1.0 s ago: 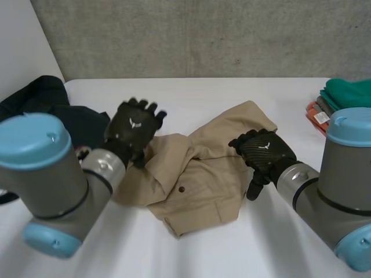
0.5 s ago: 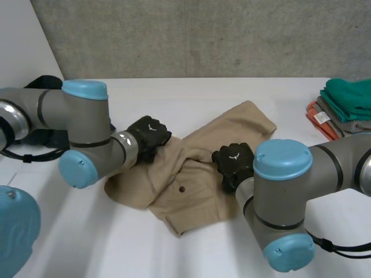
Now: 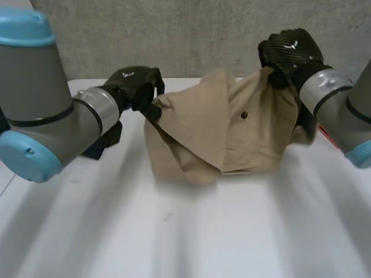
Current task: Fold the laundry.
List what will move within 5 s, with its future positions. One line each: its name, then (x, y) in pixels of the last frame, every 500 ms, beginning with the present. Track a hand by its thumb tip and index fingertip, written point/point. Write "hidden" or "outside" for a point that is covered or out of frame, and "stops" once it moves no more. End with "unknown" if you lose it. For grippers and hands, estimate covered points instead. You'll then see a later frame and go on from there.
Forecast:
khaki shorts: (226, 122) (218, 156) (218, 156) (212, 155) (212, 154) (217, 147) (214, 144) (204, 145) (204, 157) (205, 161) (207, 158)
left robot hand: (157, 117)/(160, 98) (127, 136)/(128, 97) (188, 196)/(210, 160) (152, 162)/(166, 136) (132, 179)/(150, 149) (132, 184)/(147, 160) (132, 149)/(142, 130) (128, 99)/(135, 81) (129, 80)/(134, 37) (120, 212)/(140, 168) (137, 222)/(156, 190)
right robot hand: (275, 85)/(264, 64) (257, 124)/(237, 78) (267, 195)/(244, 154) (266, 202)/(246, 167) (266, 186)/(249, 159) (262, 145)/(251, 126) (263, 113)/(256, 96) (269, 97)/(264, 79) (269, 103)/(262, 63) (286, 186)/(262, 153) (285, 190)/(270, 174)

